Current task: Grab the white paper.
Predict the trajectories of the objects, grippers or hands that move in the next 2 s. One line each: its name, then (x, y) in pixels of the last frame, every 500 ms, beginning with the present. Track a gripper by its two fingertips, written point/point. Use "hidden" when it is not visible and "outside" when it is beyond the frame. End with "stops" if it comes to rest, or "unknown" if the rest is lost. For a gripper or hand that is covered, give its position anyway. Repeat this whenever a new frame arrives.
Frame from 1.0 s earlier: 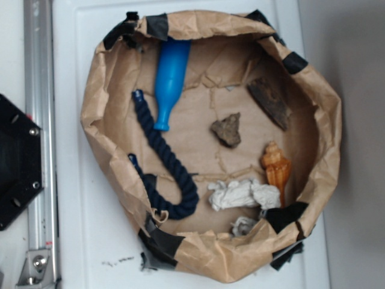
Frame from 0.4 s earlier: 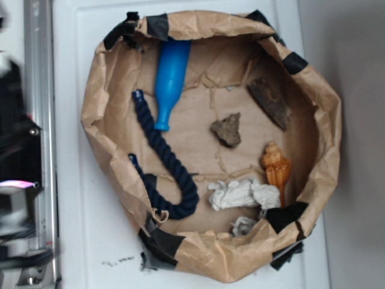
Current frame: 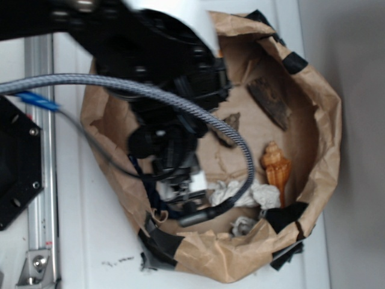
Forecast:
crumpled white paper: (244, 200) (258, 211) (272, 223) (259, 207) (236, 160)
black robot gripper: (135, 123)/(211, 114) (186, 168)/(257, 162) (238, 212)/(304, 210) (236, 197)/(277, 197) (214, 154)/(241, 148)

